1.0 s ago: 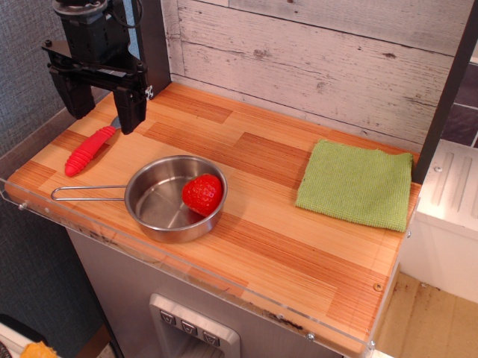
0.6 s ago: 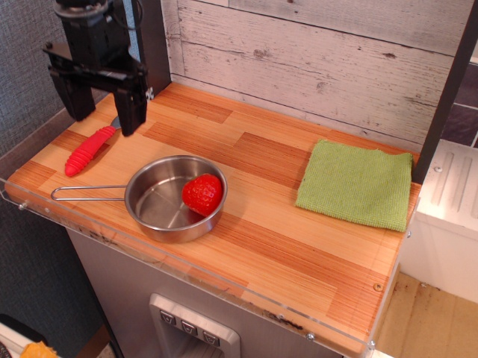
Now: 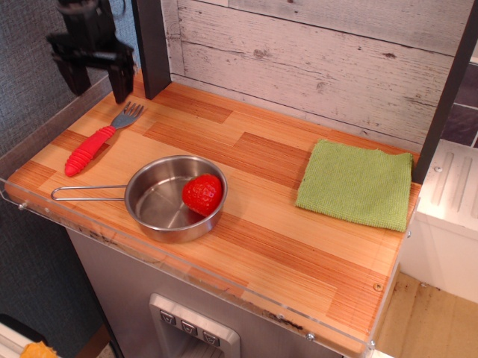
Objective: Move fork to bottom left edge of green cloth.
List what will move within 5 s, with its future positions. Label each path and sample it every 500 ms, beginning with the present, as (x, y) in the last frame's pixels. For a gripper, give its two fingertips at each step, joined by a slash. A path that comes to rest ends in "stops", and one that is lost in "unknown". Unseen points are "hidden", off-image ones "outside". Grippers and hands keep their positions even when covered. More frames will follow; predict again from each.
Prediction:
red-handled fork: (102, 139) (102, 139) (102, 139) (96, 137) (94, 138) (97, 126) (119, 81) (223, 109) (338, 136) (326, 151) (317, 168)
black robot gripper: (81, 93)/(121, 101) (82, 122)/(120, 133) (69, 127)/(105, 136) (75, 144)/(110, 154) (78, 144)/(104, 153) (81, 131)/(101, 138) (99, 89)/(122, 96) (209, 118)/(235, 125) (319, 148)/(352, 156) (308, 153)/(344, 161) (260, 130)/(301, 139)

